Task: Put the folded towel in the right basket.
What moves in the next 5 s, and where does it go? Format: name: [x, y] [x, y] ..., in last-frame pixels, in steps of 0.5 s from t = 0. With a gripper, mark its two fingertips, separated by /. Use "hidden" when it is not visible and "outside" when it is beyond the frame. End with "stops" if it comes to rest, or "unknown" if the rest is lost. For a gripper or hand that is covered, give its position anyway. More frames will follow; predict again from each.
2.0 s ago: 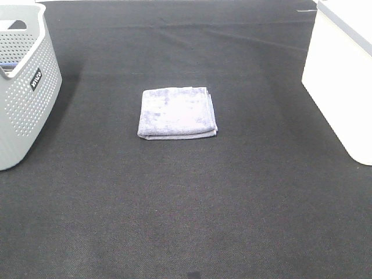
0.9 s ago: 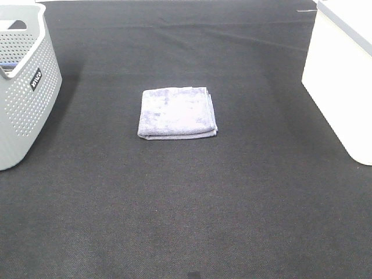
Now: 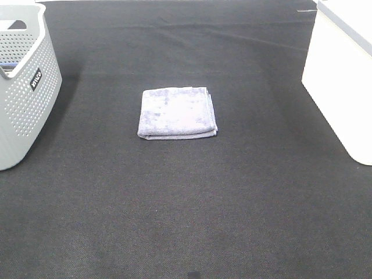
black robot gripper: outside outside outside outside outside outside outside outside [228, 34]/[261, 37] [221, 49]/[253, 53] [210, 73]/[240, 79]

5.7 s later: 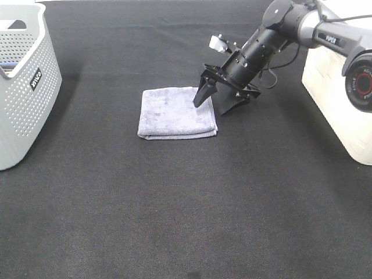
folded lavender towel: [177, 113] [182, 103] [187, 92] [191, 83] hidden hidden hidden hidden hidden hidden hidden
black robot gripper: [196, 106]/[222, 113] [197, 92]/[215, 97] [198, 79]/[209, 80] [199, 66]/[203, 65] outside outside outside outside outside outside outside

